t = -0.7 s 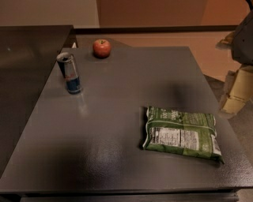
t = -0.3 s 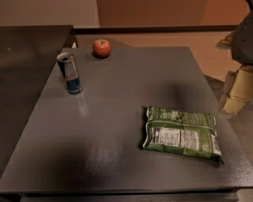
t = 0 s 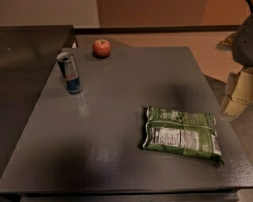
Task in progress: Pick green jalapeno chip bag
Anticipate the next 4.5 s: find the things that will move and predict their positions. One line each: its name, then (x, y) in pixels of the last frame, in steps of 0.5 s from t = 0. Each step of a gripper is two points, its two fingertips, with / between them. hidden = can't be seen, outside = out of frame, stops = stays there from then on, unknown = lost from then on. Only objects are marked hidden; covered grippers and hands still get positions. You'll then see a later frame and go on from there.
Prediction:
green jalapeno chip bag: (181, 133) (181, 133) (181, 133) (181, 133) (181, 133) (181, 133) (180, 133) (177, 126) (175, 105) (174, 91)
robot gripper: (217, 48)/(225, 118) (210, 57)/(222, 128) (202, 67)/(216, 135) (193, 76)/(207, 140) (185, 87)/(202, 149) (178, 100)/(195, 156) (176, 112)/(187, 149) (176, 112)/(180, 134) (177, 92)/(177, 113) (177, 78)/(177, 99)

